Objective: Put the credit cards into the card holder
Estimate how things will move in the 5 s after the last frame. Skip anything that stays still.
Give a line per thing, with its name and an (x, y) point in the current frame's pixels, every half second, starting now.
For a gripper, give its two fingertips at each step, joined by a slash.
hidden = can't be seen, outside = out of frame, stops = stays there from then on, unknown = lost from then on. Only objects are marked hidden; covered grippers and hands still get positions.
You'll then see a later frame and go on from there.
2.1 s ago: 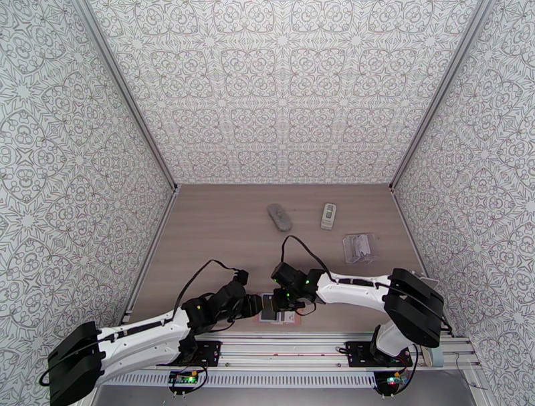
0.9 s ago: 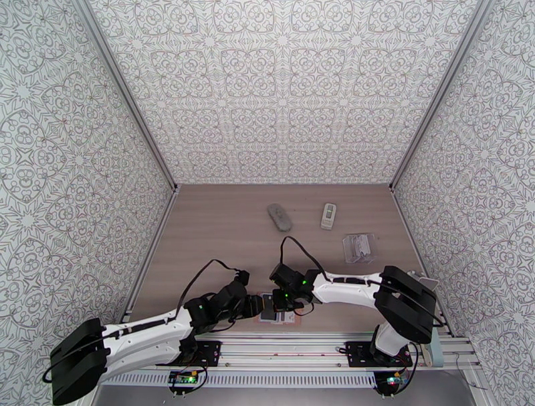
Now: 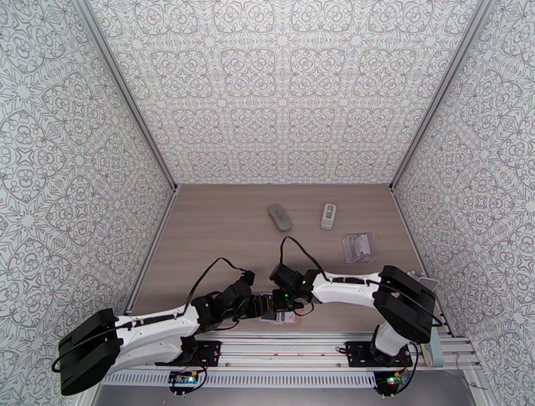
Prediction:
pink card holder: (278, 309) (278, 309) (278, 308) (278, 308) (278, 308) (278, 308) (278, 308) (278, 308) (281, 307) (285, 307) (289, 307)
left gripper: (269, 309)/(268, 301) (270, 309)/(270, 300) (271, 308)/(270, 300) (271, 307)/(270, 299) (271, 308)/(270, 300) (271, 308)/(270, 301) (271, 308)/(271, 300) (273, 307)/(272, 300) (278, 306)/(277, 299) (288, 306)/(287, 299) (298, 307)/(297, 299)
right gripper: (276, 309)/(276, 304) (276, 309)/(276, 304) (276, 309)/(276, 304) (276, 309)/(276, 304) (276, 309)/(276, 304) (276, 309)/(276, 304) (276, 309)/(276, 304) (277, 308)/(277, 303) (281, 307)/(281, 302) (293, 305)/(293, 300) (304, 303)/(304, 298)

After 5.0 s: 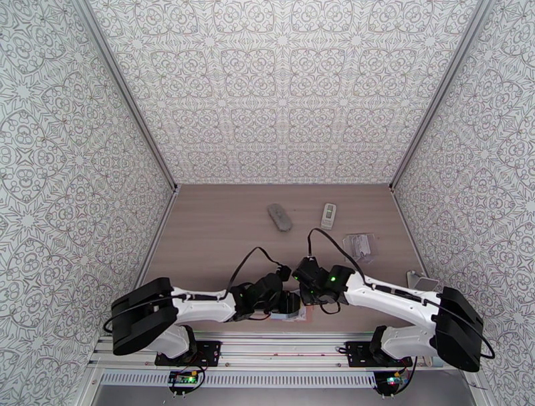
left gripper: (298, 307)/(298, 299) (301, 307)/(300, 299) (297, 308)/(297, 301) (295, 308)/(295, 301) (293, 308)/(293, 302) (292, 308)/(292, 302) (291, 309)/(291, 302) (290, 309)/(290, 302) (290, 309)/(290, 302) (290, 309)/(290, 302) (280, 311)/(280, 304)
right gripper: (305, 303)/(305, 298) (308, 302)/(308, 297) (303, 303)/(303, 298) (304, 305)/(304, 300) (305, 307)/(305, 302) (307, 304)/(307, 299) (309, 307)/(309, 302) (314, 307)/(314, 302) (319, 307)/(319, 302) (313, 303)/(313, 298) (303, 305)/(303, 300)

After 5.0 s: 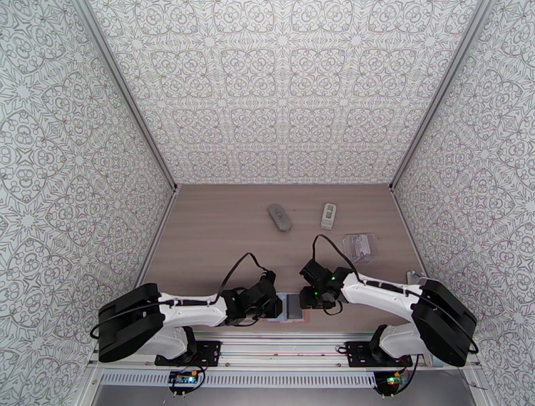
left gripper: (280, 311)/(280, 304) (274, 309)/(274, 302) (278, 311)/(278, 304) (278, 311)/(278, 304) (278, 311)/(278, 304) (278, 311)/(278, 304) (278, 311)/(278, 304) (279, 311)/(279, 304) (277, 308)/(277, 301) (273, 305)/(273, 298) (269, 301)/(269, 295)
right gripper: (303, 305)/(303, 300) (296, 303)/(296, 298) (301, 305)/(301, 300) (302, 306)/(302, 301) (301, 305)/(301, 300) (300, 305)/(300, 300) (302, 305)/(302, 300) (304, 305)/(304, 300) (312, 294)/(312, 289) (323, 276)/(323, 270) (334, 258)/(334, 252)

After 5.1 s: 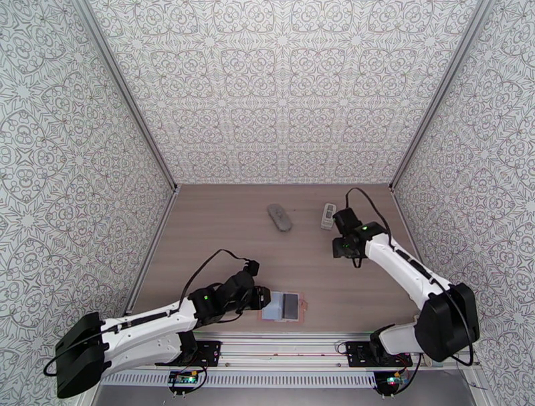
right gripper: (336, 254)/(336, 248) (344, 251)/(346, 248) (352, 249)/(357, 247) (358, 246)/(365, 246) (359, 246)/(366, 246) (358, 246)/(366, 246) (358, 246)/(366, 246) (361, 246)/(367, 246) (364, 246)/(369, 246) stops

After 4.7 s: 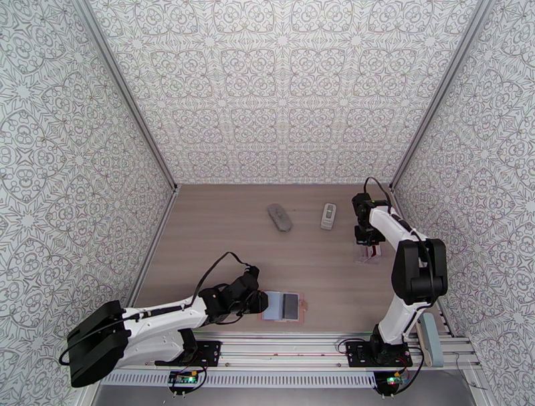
white patterned credit card: (369, 246) (368, 246) (349, 239) (304, 249) (282, 264) (277, 272) (274, 277) (275, 281) (276, 283) stops
left gripper: (267, 305)/(267, 299) (267, 305)/(267, 299) (268, 296)/(267, 290) (267, 286)/(266, 280) (267, 284)/(265, 277) (268, 284)/(265, 277) (269, 284)/(266, 278) (270, 285)/(267, 280) (271, 287)/(268, 282) stops
right gripper: (367, 246)/(369, 246) (367, 244)/(369, 244) (350, 239)/(351, 237) (309, 251)/(309, 248) (289, 265)/(289, 263) (284, 272)/(285, 269) (281, 278)/(282, 274) (281, 281)/(283, 275) (282, 282)/(284, 275) (282, 282)/(285, 277) (283, 284)/(285, 280)

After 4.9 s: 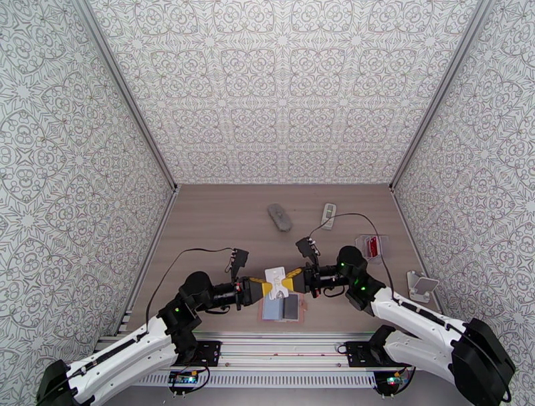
white patterned credit card: (277, 283) (285, 286) (286, 296) (285, 301) (283, 304) (278, 297) (278, 293) (279, 292) (278, 298) stops
left gripper: (273, 287)/(269, 282) (263, 297)/(262, 292) (266, 304)/(265, 299) (266, 307)/(265, 302) (265, 307)/(264, 302) (266, 310)/(265, 305) (262, 306)/(261, 301) (257, 301)/(256, 296) (259, 306)/(258, 301) stops
right gripper: (281, 282)/(283, 278) (288, 287)/(289, 284) (289, 296)/(290, 293) (288, 300)/(289, 297) (287, 301)/(288, 299) (282, 295)/(283, 292) (281, 291)/(282, 289) (282, 291)/(282, 288) (280, 296)/(281, 293) stops

